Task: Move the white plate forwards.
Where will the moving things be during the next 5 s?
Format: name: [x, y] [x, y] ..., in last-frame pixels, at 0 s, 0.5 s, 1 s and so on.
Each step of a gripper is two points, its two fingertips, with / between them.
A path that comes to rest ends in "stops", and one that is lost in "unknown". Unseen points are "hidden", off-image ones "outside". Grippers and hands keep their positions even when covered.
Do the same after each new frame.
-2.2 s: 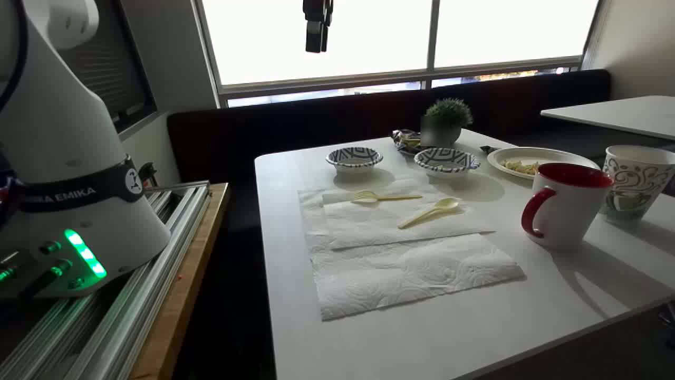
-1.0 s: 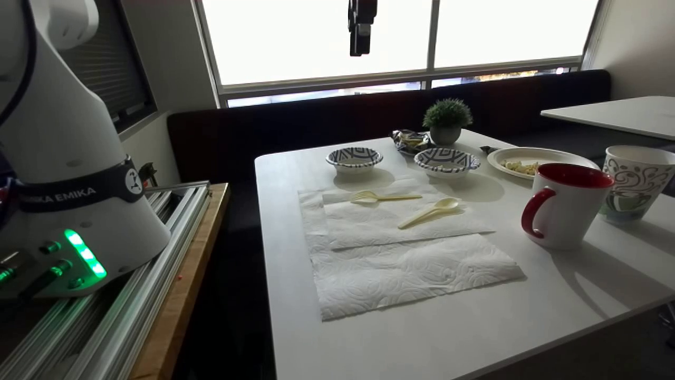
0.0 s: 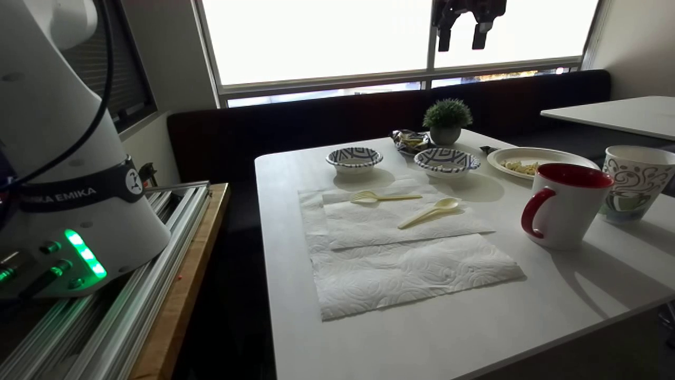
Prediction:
gripper: [479, 48]/[447, 51] [482, 48]/[449, 51] [513, 69]/[476, 70] [529, 107]/[507, 105] [531, 121]/[530, 121] [533, 122]/[532, 122] [539, 134]/[537, 133] [539, 143]/[538, 143] stops

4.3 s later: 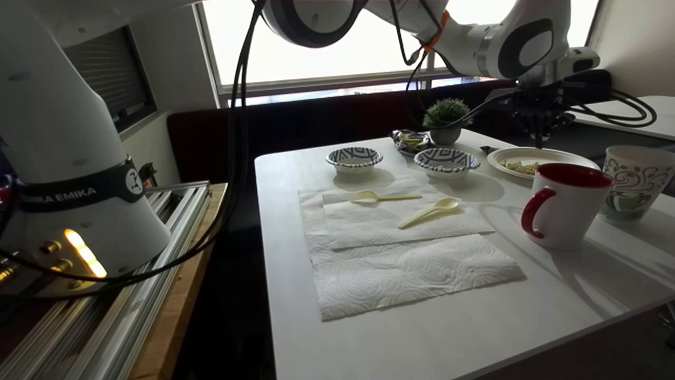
gripper: [541, 146]/[540, 146] [541, 146]/[540, 146] [537, 151]/[536, 150] [534, 153]/[533, 153] [534, 153]/[533, 153] [531, 152]/[530, 152] [534, 158]/[533, 158] [539, 163]/[538, 163] [540, 165]/[539, 165] stops

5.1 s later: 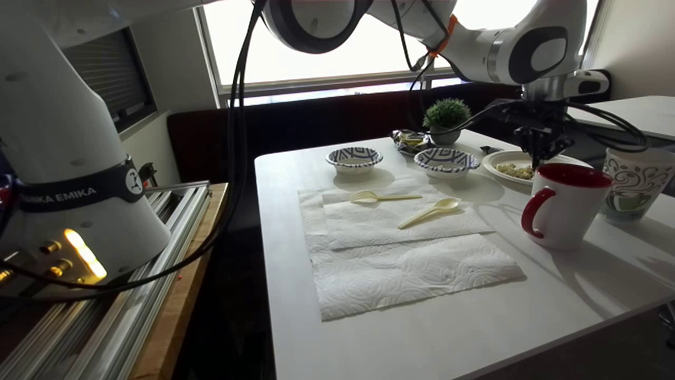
white plate with popcorn: [538, 169] [534, 173] [530, 177] [526, 181] stops
gripper: [538, 171]/[537, 171] [537, 176]/[535, 175] [533, 181]/[532, 180] [530, 184]/[529, 183] [529, 187]/[528, 186] [528, 188]/[527, 187] [526, 176]/[525, 176] [530, 163]/[529, 163] [509, 149]/[508, 149] [459, 144]/[451, 143] [441, 123]/[421, 122]

